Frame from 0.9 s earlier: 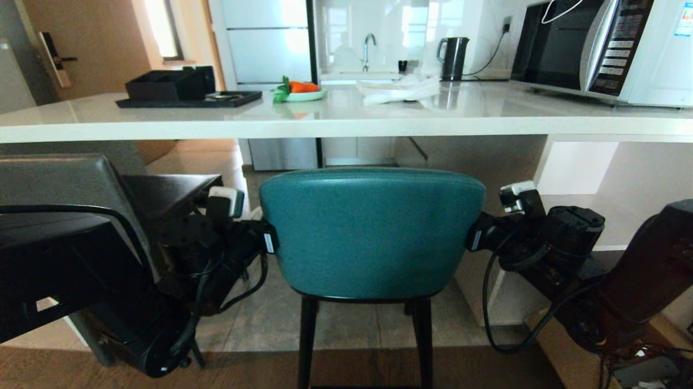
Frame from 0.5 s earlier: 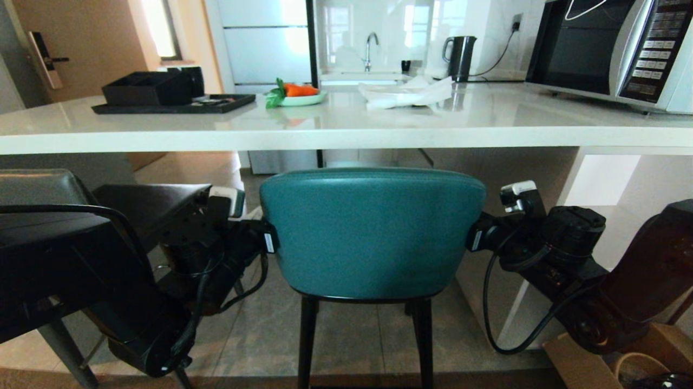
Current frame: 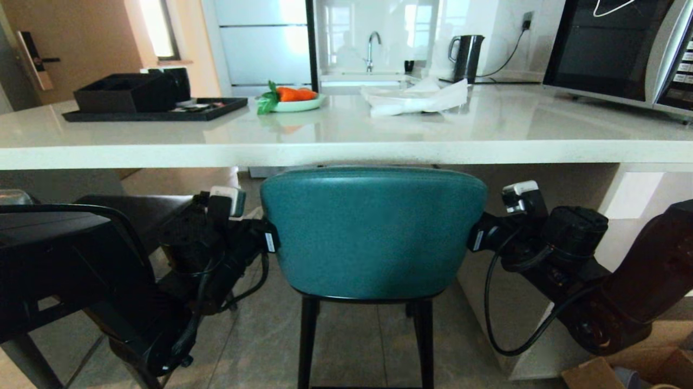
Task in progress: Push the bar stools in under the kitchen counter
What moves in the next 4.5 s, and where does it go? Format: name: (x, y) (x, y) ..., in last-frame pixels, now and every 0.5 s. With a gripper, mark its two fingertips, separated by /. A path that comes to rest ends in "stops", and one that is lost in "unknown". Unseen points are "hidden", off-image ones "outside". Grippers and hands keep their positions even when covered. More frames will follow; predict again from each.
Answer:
robot's left gripper: (282, 204)/(284, 204) (282, 205)/(283, 205) (269, 213)/(271, 213) (214, 215)/(216, 215) (95, 201)/(97, 201) outside outside outside stops
robot's right gripper: (461, 197)/(462, 197) (463, 198)/(465, 197) (481, 199)/(482, 199) (535, 202)/(537, 202) (609, 195)/(611, 195) outside outside outside stops

